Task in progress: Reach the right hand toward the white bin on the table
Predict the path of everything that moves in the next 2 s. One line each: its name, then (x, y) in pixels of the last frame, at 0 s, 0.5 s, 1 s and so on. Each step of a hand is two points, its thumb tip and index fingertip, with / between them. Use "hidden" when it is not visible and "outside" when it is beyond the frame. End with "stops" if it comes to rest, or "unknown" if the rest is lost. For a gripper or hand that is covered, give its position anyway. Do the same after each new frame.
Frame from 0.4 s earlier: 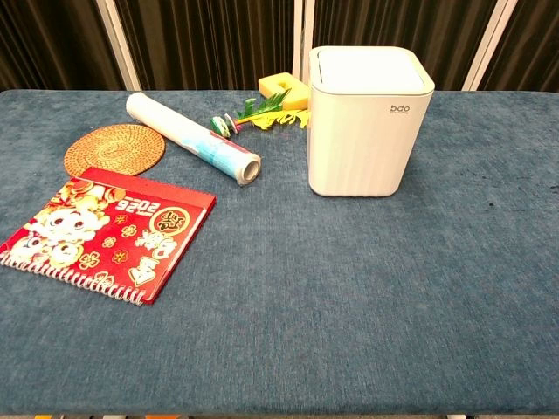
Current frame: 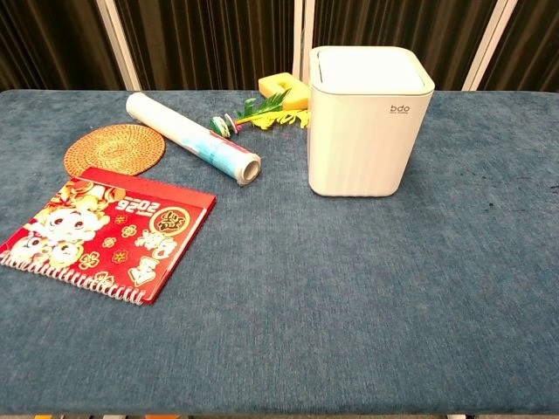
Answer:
white lidded bin: (365, 119) (365, 119) (364, 119) (360, 116) (364, 103)
right robot hand: outside outside (434, 98)/(394, 65) (404, 112)/(365, 82) outside

